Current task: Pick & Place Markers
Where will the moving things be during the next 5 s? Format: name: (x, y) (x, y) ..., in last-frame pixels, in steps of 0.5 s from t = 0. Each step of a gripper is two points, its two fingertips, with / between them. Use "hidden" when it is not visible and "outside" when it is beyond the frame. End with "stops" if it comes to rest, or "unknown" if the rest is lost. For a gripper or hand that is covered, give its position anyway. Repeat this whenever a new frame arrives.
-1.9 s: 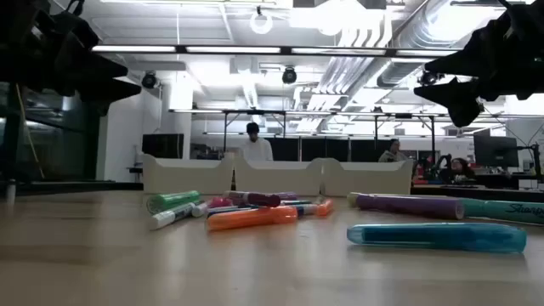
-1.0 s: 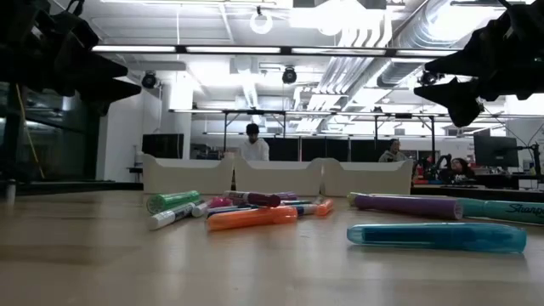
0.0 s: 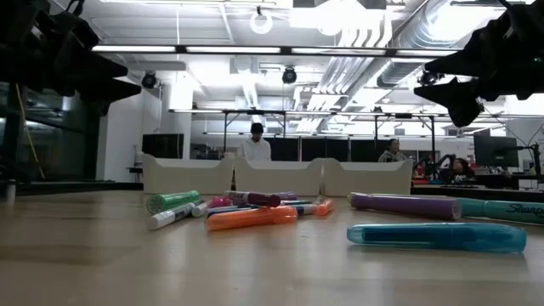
robot's right gripper: (425, 68)/(415, 90) (425, 68)/(415, 90) (425, 68)/(415, 90) (425, 68)/(415, 90) (418, 73)/(413, 92) (387, 100)/(386, 118) (394, 160)/(398, 176) (396, 170)/(404, 174) (387, 187)/(401, 191) (395, 200)/(404, 201) (396, 202)/(403, 200)

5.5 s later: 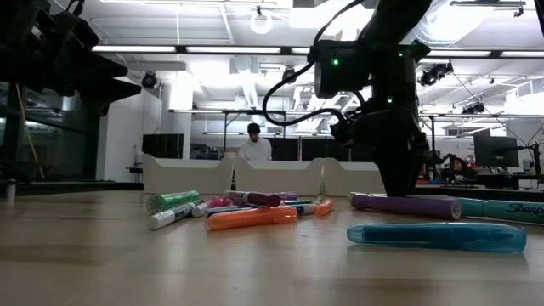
yellow highlighter: (396, 201) (396, 201) (397, 200) (394, 189) (385, 160) (377, 148) (369, 147) (365, 155) (368, 169) (368, 172) hidden
robot's right gripper: (397, 222)/(404, 218) (398, 224)/(404, 221) (400, 222)/(401, 221) (388, 193)/(390, 194) (379, 157)/(382, 159) (367, 139)/(369, 141) (367, 139)/(369, 140) (369, 161)/(368, 160) (371, 176)/(370, 175) stops

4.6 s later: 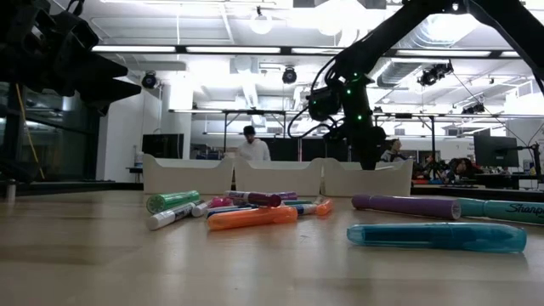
robot's right gripper: (371, 178)/(370, 177) (372, 178)/(371, 175) (372, 155)/(376, 153) (385, 156)/(390, 156) (450, 170)/(449, 167) (528, 173)/(525, 173) (536, 170)/(537, 176) (537, 203)/(542, 204) outside outside outside

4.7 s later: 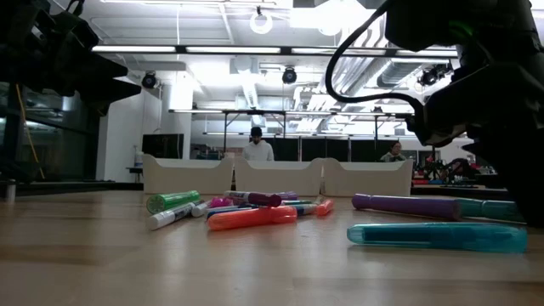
green Sharpie highlighter: (516, 212) (507, 200) (468, 165) (405, 149) (370, 154) (366, 155) (361, 147) (361, 152) (368, 168) hidden hidden
robot's right gripper: outside outside (476, 167)/(480, 167) (395, 152)/(396, 152) (367, 160)/(368, 159) (367, 161)/(368, 161) (358, 146)/(358, 145) (358, 159)/(357, 158) (370, 173)/(368, 172) (366, 176)/(363, 176) (360, 153)/(364, 151)

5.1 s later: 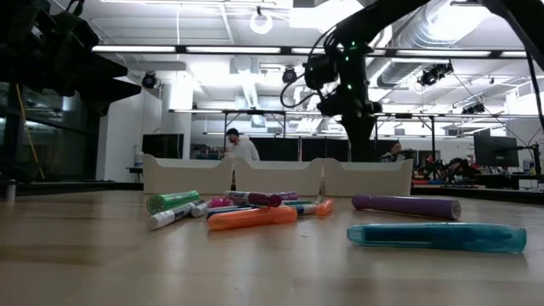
purple highlighter: (406, 205) (406, 205) (406, 205) (406, 205) (406, 205) (406, 205) (406, 205) (407, 205) (407, 198) (398, 164) (381, 143)
robot's right gripper: (358, 149)/(365, 147) (362, 140)/(366, 142) (401, 156)/(409, 159) (401, 184)/(418, 185) (385, 211)/(404, 211) (394, 234)/(413, 230) (401, 235)/(417, 232) (409, 234)/(416, 233) (401, 213)/(407, 212) (395, 167)/(398, 167) (384, 142)/(385, 141)

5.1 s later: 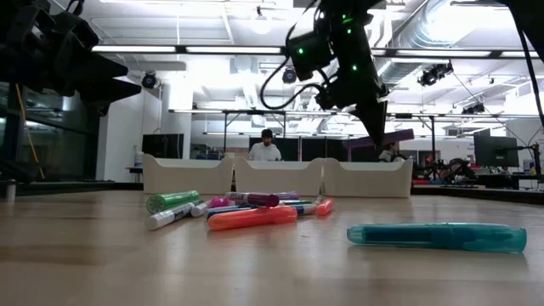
purple highlighter: (378, 139) (371, 145) (360, 150) (360, 158) (362, 163) hidden hidden hidden hidden hidden hidden
robot's right gripper: (383, 142)/(383, 141) (374, 149)/(374, 148) (363, 154)/(362, 153) (367, 166)/(366, 165) (364, 167)/(363, 166) (367, 166)/(365, 165) (369, 167)/(366, 163) (364, 142)/(361, 138) (356, 124)/(356, 125) (388, 105)/(377, 114) (444, 131)/(407, 153)

